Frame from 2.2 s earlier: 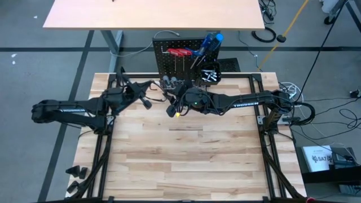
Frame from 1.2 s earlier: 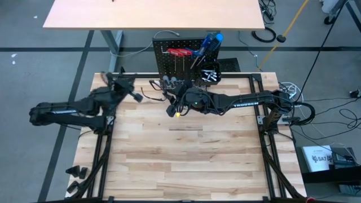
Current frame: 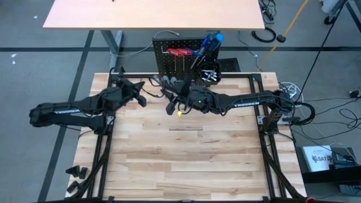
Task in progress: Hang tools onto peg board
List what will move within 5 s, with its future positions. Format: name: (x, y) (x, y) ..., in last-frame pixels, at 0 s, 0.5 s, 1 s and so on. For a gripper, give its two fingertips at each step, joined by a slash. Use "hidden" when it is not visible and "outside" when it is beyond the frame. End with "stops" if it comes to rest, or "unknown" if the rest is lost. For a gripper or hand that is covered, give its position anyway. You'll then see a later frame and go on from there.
black safety glasses: (155, 87) (157, 88) (159, 86) (160, 78) (161, 73) (161, 70) (161, 68) (162, 67) stops
robot's left gripper: (144, 82)/(144, 82) (151, 82)/(151, 82) (151, 80)/(151, 80) (135, 76)/(135, 76) (138, 81)/(138, 81) stops
robot's right gripper: (162, 89)/(163, 86) (162, 91)/(164, 88) (163, 90)/(165, 88) (164, 82)/(166, 80) (165, 77)/(167, 75) (166, 73)/(168, 72) (165, 72)/(168, 72) (166, 71)/(168, 71) stops

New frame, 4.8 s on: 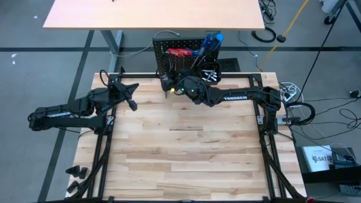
robot's left gripper: (139, 84)/(139, 84) (139, 84)/(139, 84) (140, 85)/(140, 85) (143, 89)/(143, 89) (146, 95)/(146, 95) (141, 93)/(141, 93) (138, 97)/(138, 97) (129, 97)/(129, 97) (136, 102)/(136, 102) (141, 107)/(141, 107) (141, 107)/(141, 107)
robot's right gripper: (167, 71)/(170, 70) (163, 75)/(172, 71) (163, 82)/(171, 77) (161, 97)/(169, 90) (169, 111)/(173, 100) (195, 100)/(196, 97) (211, 102)/(211, 102) (218, 107)/(218, 107) (218, 114)/(218, 114) (219, 118)/(219, 118) (220, 120)/(220, 120)

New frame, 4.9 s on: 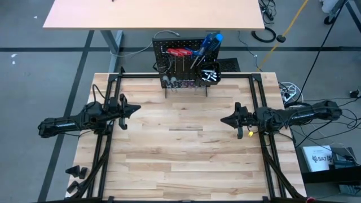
robot's left gripper: (141, 107)/(141, 107) (143, 110)/(143, 110) (145, 118)/(145, 118) stops

